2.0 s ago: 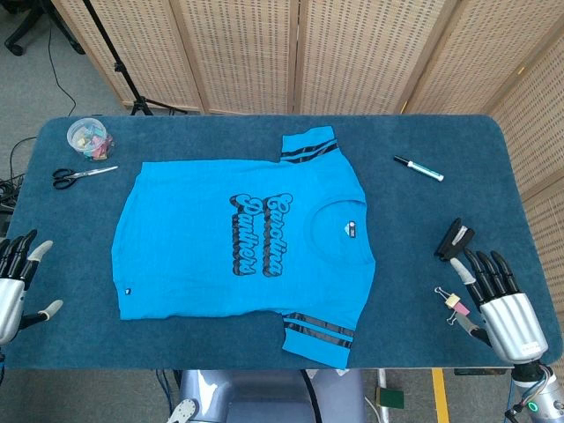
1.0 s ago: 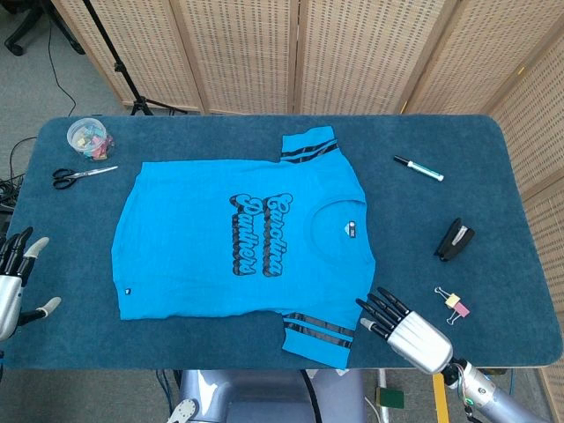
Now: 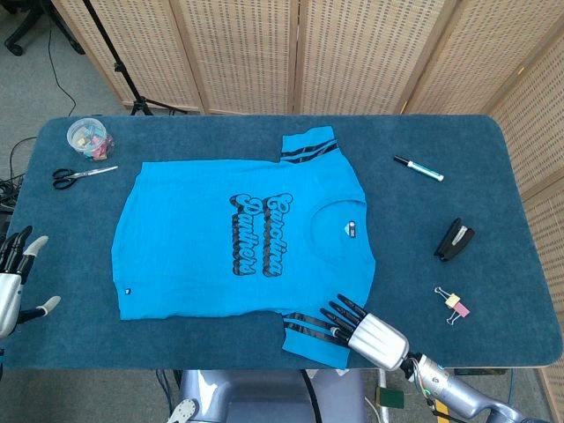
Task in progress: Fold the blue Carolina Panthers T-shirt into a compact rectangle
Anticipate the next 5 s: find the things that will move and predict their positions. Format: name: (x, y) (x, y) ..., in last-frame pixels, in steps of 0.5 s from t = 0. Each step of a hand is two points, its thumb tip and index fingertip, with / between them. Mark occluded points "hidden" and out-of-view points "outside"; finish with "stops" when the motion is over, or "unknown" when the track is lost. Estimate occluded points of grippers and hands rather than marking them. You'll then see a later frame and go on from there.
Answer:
left robot hand: (60, 297)/(48, 236) (59, 297)/(48, 236) (59, 296)/(48, 235) (59, 296)/(48, 235) (60, 296)/(48, 235) (66, 302)/(60, 242) (83, 316)/(89, 262) (101, 321)/(109, 277) (116, 322)/(126, 288) (126, 323)/(136, 295) (129, 319)/(137, 301)
right robot hand: (339, 339)/(332, 330) (330, 345)/(321, 338) (318, 341)/(308, 335) (317, 337)/(308, 331) (319, 337)/(312, 332) (321, 339)/(315, 334) (325, 340)/(318, 335) (328, 340)/(320, 335) stops

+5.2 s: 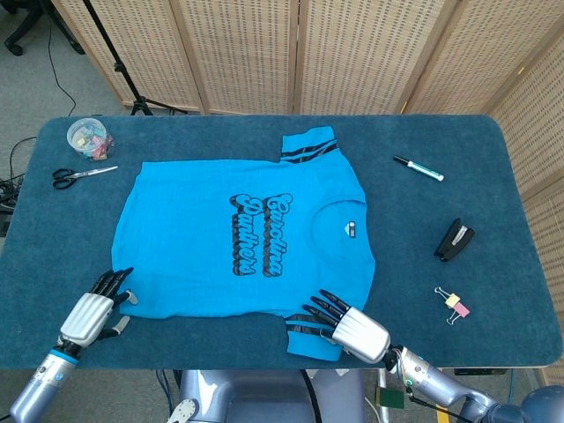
blue Carolina Panthers T-shirt: (253, 242) (253, 242) (252, 247) (252, 263) (254, 285) (256, 294) (256, 299) (257, 299) (255, 276) (254, 256) (254, 247)
left robot hand: (129, 316)/(136, 302) (127, 318)/(129, 312) (125, 324)/(126, 319) (123, 344)/(124, 340) (122, 372)/(123, 368) (120, 385)/(122, 381) (119, 391)/(121, 387) (122, 374)/(124, 369) (127, 318)/(130, 311) (136, 260)/(137, 252) (139, 226)/(139, 219)
right robot hand: (330, 338)/(322, 334) (330, 338)/(322, 335) (329, 349)/(321, 346) (330, 373)/(324, 370) (335, 401)/(329, 398) (345, 415)/(339, 413) (350, 421)/(345, 419) (351, 406)/(344, 403) (357, 342)/(347, 336) (346, 272)/(337, 263) (333, 225)/(327, 215)

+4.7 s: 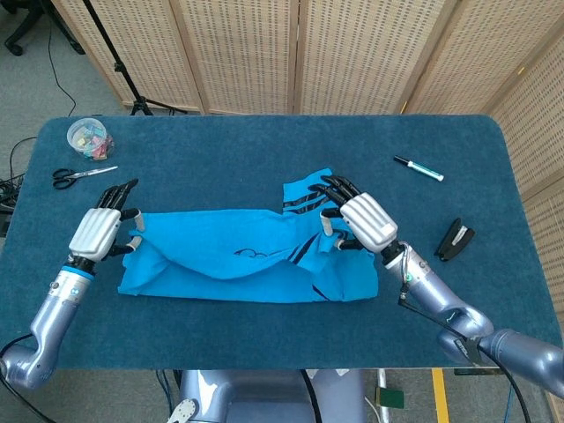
left robot hand: (140, 238)/(141, 230) (138, 218)/(137, 211) (141, 218)/(142, 202) (135, 224)/(129, 179) (129, 226)/(122, 175) (129, 228)/(123, 177) (122, 245)/(122, 194) (117, 254)/(123, 204) (125, 241)/(132, 195) (138, 221)/(144, 182) (146, 223)/(150, 210)
right robot hand: (337, 244)/(329, 234) (330, 211)/(325, 202) (331, 202)/(327, 192) (328, 198)/(325, 188) (329, 197)/(329, 159) (330, 189)/(334, 137) (370, 213)/(370, 156) (413, 245)/(414, 183) (435, 263)/(443, 201) stops

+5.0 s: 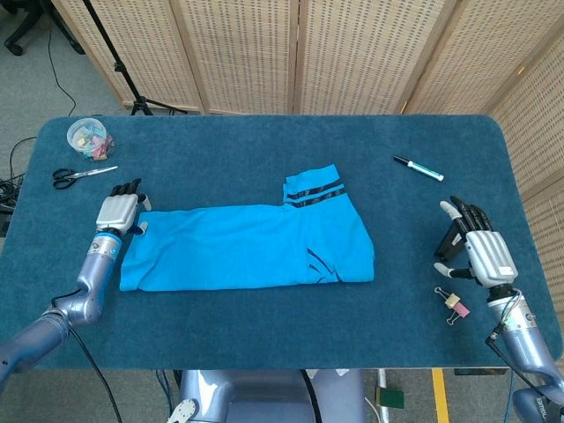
blue Carolina Panthers T-shirt: (255, 241) (255, 241) (255, 241) (255, 241) (255, 241) (255, 241) (255, 241) (254, 240) (223, 234) (178, 231) (154, 230)
left robot hand: (146, 223)/(150, 210) (147, 221)/(150, 210) (147, 222)/(149, 211) (147, 222)/(149, 211) (148, 224)/(150, 212) (150, 226)/(151, 216) (150, 228)/(149, 221) (141, 224)/(139, 217) (107, 216)/(105, 208) (56, 214)/(53, 207) (30, 216)/(26, 208)

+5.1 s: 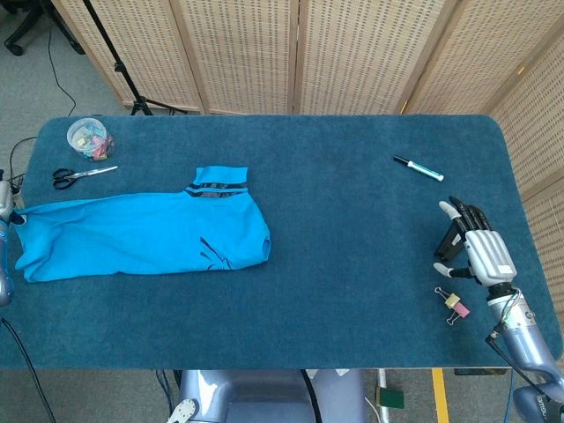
blue Carolina Panthers T-shirt: (150, 230) (154, 229) (176, 227) (194, 226) (201, 226) (206, 226) stops
left robot hand: (26, 217)/(22, 209) (61, 205)/(59, 197) (114, 194)/(114, 185) (162, 186)/(163, 177) (197, 193)/(200, 184) (216, 197)/(220, 188) (231, 202)/(235, 191) (238, 208)/(250, 172) (231, 198)/(242, 145) (197, 197)/(200, 143) (171, 213)/(173, 168)
right robot hand: (434, 264)/(440, 202) (434, 265)/(439, 202) (434, 266)/(440, 203) (434, 267)/(441, 202) (436, 265)/(444, 201) (438, 264)/(447, 199) (441, 262)/(451, 198) (441, 262)/(451, 198) (438, 264)/(447, 200) (435, 266)/(442, 203) (433, 268)/(440, 204)

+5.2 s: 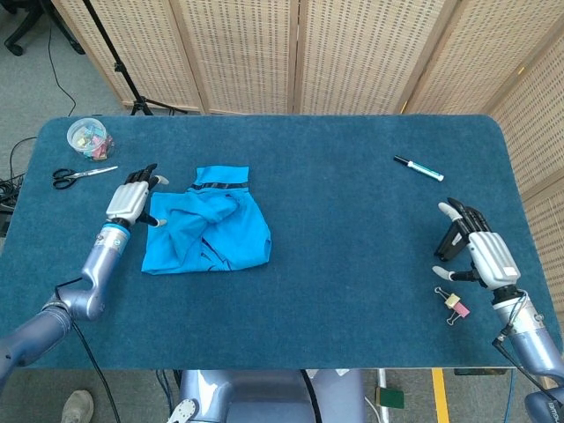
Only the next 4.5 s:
left robot hand: (166, 221)/(168, 182) (168, 224)/(176, 193) (171, 219)/(178, 196) (173, 217)/(180, 199) (177, 210)/(185, 195) (195, 204)/(204, 194) (225, 217)/(235, 210) (243, 238)/(254, 233) (249, 250)/(276, 222) (263, 257)/(297, 218)

